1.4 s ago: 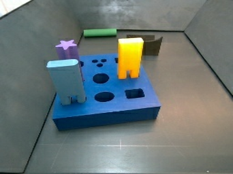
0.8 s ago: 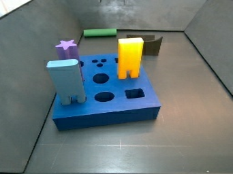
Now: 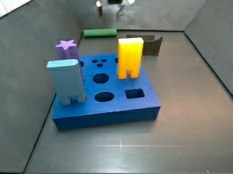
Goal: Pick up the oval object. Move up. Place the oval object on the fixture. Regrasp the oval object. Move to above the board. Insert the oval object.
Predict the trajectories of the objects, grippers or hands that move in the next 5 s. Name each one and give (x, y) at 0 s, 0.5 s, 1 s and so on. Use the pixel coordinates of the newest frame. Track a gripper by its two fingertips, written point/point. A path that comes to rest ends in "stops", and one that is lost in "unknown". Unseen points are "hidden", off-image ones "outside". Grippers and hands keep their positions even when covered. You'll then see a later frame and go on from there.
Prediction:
green oval peg: (100, 33) (100, 33) (100, 33) (100, 33) (100, 33) (100, 33) (100, 33) (100, 33) (100, 33) (100, 32) (99, 22)
gripper: (119, 22)/(102, 17) (117, 23)/(103, 19) (119, 22)/(106, 17) (118, 26)/(107, 20) (119, 31)/(111, 24) (115, 36)/(113, 28) (114, 40)/(114, 32) (114, 37)/(114, 34) (114, 37)/(114, 33) (114, 35)/(114, 32) (115, 26)/(114, 22)

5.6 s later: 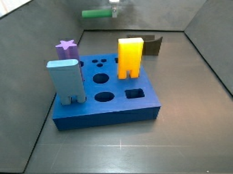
green oval peg: (99, 13) (98, 4) hidden (99, 0) (116, 1) (138, 1) (152, 1) (147, 1) (149, 3) (148, 17) (147, 35)
gripper: (116, 16)/(115, 14) (115, 6)/(115, 3) outside outside outside outside (154, 2)/(143, 3) (151, 2)/(141, 2) (150, 13)/(139, 13) (148, 31)/(139, 31) (148, 44)/(139, 44)

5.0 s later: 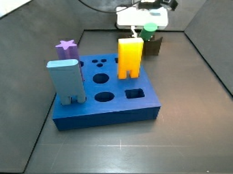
gripper: (148, 44)/(139, 44) (155, 38)/(135, 38) (158, 23)/(136, 23) (152, 21)/(130, 20) (140, 20)/(118, 20) (129, 27)/(106, 25) (125, 38)/(104, 32) (123, 42)/(106, 30) (121, 43)/(110, 26) (119, 42)/(114, 21) (115, 42)/(117, 18)

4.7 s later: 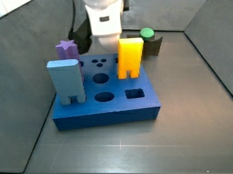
green oval peg: (145, 39) (145, 39) (145, 39) (145, 39) hidden hidden hidden (146, 21) (143, 7) (142, 0) hidden
gripper: (117, 42)/(116, 19) (113, 42)/(117, 18) (113, 42)/(116, 18) (118, 41)/(118, 17) (130, 42)/(130, 18) (139, 42)/(140, 18) (146, 38)/(147, 24) (147, 21)/(148, 10) outside outside outside

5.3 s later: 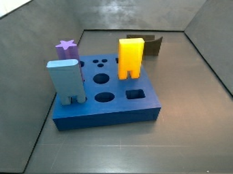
green oval peg: hidden hidden (103, 1) (101, 3) (104, 5) (110, 6) (113, 9) (113, 18) (113, 29) (113, 41) (111, 51)
gripper: outside outside outside outside outside outside outside outside outside (121, 29)/(111, 20) (115, 48)/(108, 38)

